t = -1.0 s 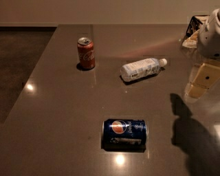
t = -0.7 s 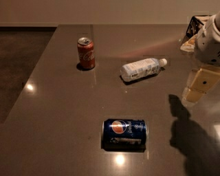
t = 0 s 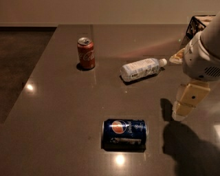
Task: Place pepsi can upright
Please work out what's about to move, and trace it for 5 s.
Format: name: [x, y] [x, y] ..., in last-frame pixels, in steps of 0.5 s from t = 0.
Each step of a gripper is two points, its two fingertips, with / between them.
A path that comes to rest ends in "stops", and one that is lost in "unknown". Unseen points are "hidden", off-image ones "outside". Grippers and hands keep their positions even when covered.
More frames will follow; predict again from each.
blue pepsi can: [125, 132] [125, 132] [125, 132] [125, 132] [125, 132] [125, 132] [125, 132] [126, 131] [128, 129] [128, 120] [126, 111]
robot gripper: [177, 118]/[170, 60] [180, 123]/[169, 64] [183, 136]/[166, 73] [164, 155]/[152, 85] [141, 159]/[138, 90] [122, 158]/[126, 93] [115, 158]/[121, 100] [111, 154]/[117, 107] [113, 142]/[116, 113] [114, 130]/[115, 103] [112, 119]/[113, 93]

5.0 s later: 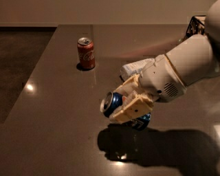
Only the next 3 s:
blue pepsi can: [126, 111] [127, 102] [130, 97] [130, 98] [130, 98] stops
robot gripper: [112, 119]/[113, 93] [115, 107]/[118, 82] [119, 100]/[124, 76] [120, 100]/[128, 79] [121, 101]/[130, 81] [122, 102]/[132, 82] [123, 103]/[134, 83]

